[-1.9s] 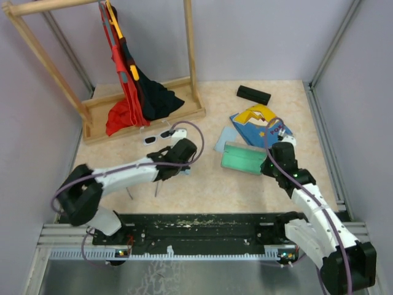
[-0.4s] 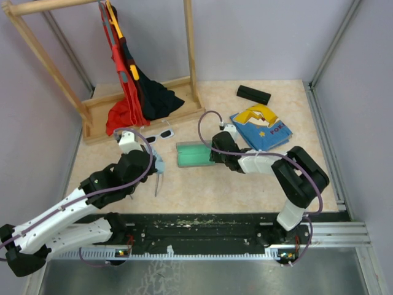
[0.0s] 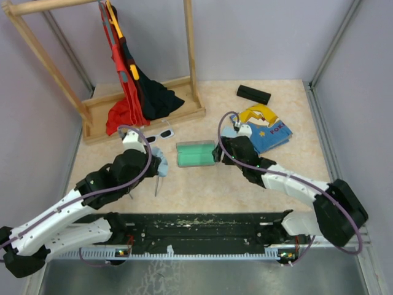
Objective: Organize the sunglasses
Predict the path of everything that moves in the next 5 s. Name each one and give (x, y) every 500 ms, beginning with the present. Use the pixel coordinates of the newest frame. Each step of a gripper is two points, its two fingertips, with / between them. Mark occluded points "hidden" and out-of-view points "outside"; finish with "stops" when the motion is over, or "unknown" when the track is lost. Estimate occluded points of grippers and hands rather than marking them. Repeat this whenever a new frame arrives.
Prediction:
light blue cleaning cloth: (158, 162) (180, 176) (197, 185) (202, 187) (202, 187) (202, 187) (202, 187) (202, 187) (205, 186) (215, 184) (222, 182)
robot's left gripper: (160, 159)/(160, 159) (192, 169)/(192, 169) (198, 179)/(212, 178) (185, 168)/(198, 167) (174, 178)/(183, 177) (173, 176)/(183, 176) (173, 177)/(182, 176) (172, 178)/(181, 177) (172, 178)/(180, 178) (172, 178)/(181, 178) (178, 173)/(186, 175)
robot's right gripper: (213, 152)/(227, 153) (235, 154)/(248, 156) (241, 163)/(255, 167) (235, 171)/(248, 173) (218, 192)/(227, 194) (212, 195)/(219, 199) (207, 197)/(213, 202) (208, 199)/(209, 201) (215, 197)/(215, 197) (234, 179)/(234, 179) (223, 173)/(223, 173)

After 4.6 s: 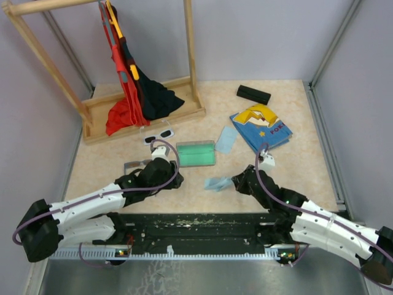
light blue cleaning cloth: (219, 184) (224, 181) (227, 181) (231, 183) (236, 185) (239, 186) stops
robot's left gripper: (173, 178)/(183, 178) (179, 170)/(187, 173) (189, 176)/(196, 181) (204, 175)/(211, 181) (218, 183)/(223, 190) (227, 191)/(232, 199) (226, 189)/(232, 199) (224, 184)/(231, 194) (225, 183)/(231, 191) (227, 183)/(232, 191) (228, 187)/(232, 194)
robot's right gripper: (233, 178)/(233, 178) (222, 169)/(223, 169) (230, 170)/(231, 170) (249, 188)/(250, 188) (258, 187)/(258, 187) (256, 186)/(256, 186) (259, 189)/(259, 189) (256, 188)/(256, 188) (254, 186)/(255, 186) (255, 188)/(255, 188) (257, 191)/(257, 191)

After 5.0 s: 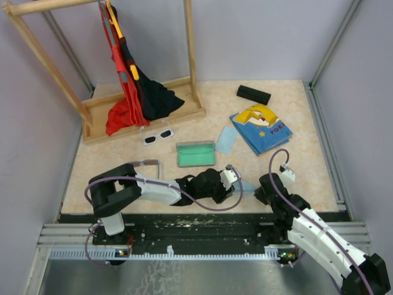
light blue cleaning cloth: (241, 187) (241, 187) (241, 187) (238, 186) (231, 185) (219, 200) (208, 205) (203, 195) (201, 194) stops
robot's left gripper: (228, 187)/(232, 194) (228, 189)/(231, 195) (231, 191)/(231, 191) (227, 186)/(227, 186) (217, 181)/(217, 181) (209, 198)/(209, 198) (203, 195)/(203, 195) (194, 179)/(194, 179) (191, 177)/(191, 177) (187, 181)/(187, 181) (187, 179)/(187, 179)
robot's right gripper: (257, 191)/(257, 191) (257, 191)/(257, 191) (257, 191)/(257, 191) (252, 186)/(253, 186) (245, 175)/(245, 175) (245, 180)/(245, 180) (238, 189)/(238, 190) (224, 182)/(231, 182) (210, 190)/(218, 186) (198, 197)/(205, 190) (196, 201)/(201, 193)

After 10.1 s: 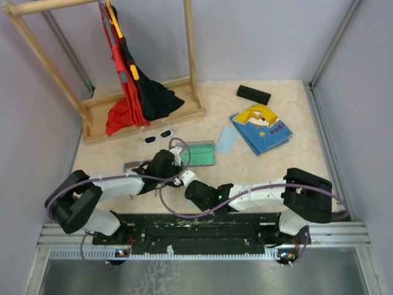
robot's right gripper: (198, 199)/(199, 199) (197, 199)/(198, 197) (198, 198)/(198, 197) (201, 193)/(201, 193) (195, 196)/(199, 192) (195, 198)/(199, 194) (197, 197)/(200, 195) (198, 196)/(198, 196) (197, 196)/(197, 195) (196, 193)/(196, 192) (191, 193)/(197, 189)

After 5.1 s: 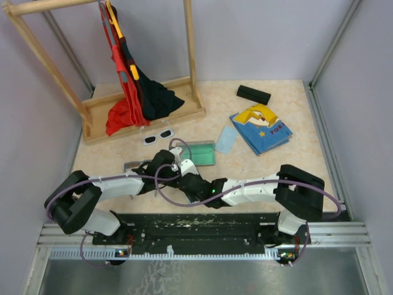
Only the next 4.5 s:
robot's right gripper: (188, 190)/(195, 186) (188, 186)/(195, 182) (194, 189)/(201, 184) (199, 193)/(206, 188) (200, 199)/(205, 195) (201, 194)/(201, 194) (201, 191)/(203, 190) (204, 192)/(210, 188) (198, 187)/(206, 181) (200, 186)/(208, 180)

